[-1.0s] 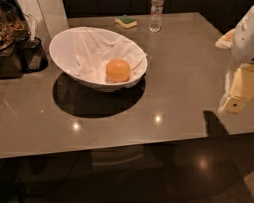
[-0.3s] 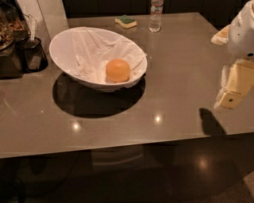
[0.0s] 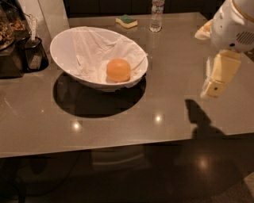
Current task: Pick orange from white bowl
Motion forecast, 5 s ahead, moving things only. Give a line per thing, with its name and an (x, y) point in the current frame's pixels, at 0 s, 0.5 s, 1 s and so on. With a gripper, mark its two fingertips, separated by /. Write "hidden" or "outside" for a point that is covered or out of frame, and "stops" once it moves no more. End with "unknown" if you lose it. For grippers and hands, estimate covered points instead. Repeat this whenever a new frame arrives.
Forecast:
robot gripper: (204, 96)/(196, 36) (180, 82)/(170, 32) (166, 75)/(157, 30) (159, 74)/(150, 30) (152, 69)/(145, 36) (147, 67)/(143, 42) (141, 68)/(135, 42) (134, 70)/(127, 42) (129, 74)/(124, 47) (127, 77)/(122, 54) (125, 79)/(121, 57)

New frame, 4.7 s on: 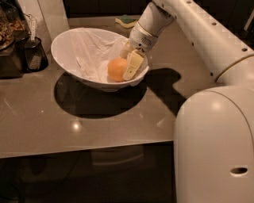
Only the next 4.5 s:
orange: (119, 70) (119, 70) (119, 71) (119, 71) (120, 72) (120, 71) (122, 69) (123, 68) (124, 58) (128, 50)
robot gripper: (126, 79)/(122, 56) (124, 79)/(121, 58) (122, 79)/(120, 59) (121, 79)/(120, 61) (122, 80)/(120, 62) (123, 79)/(121, 61) (124, 77)/(122, 59) (126, 75)/(123, 58) (127, 67)/(124, 47) (132, 61)/(126, 38)

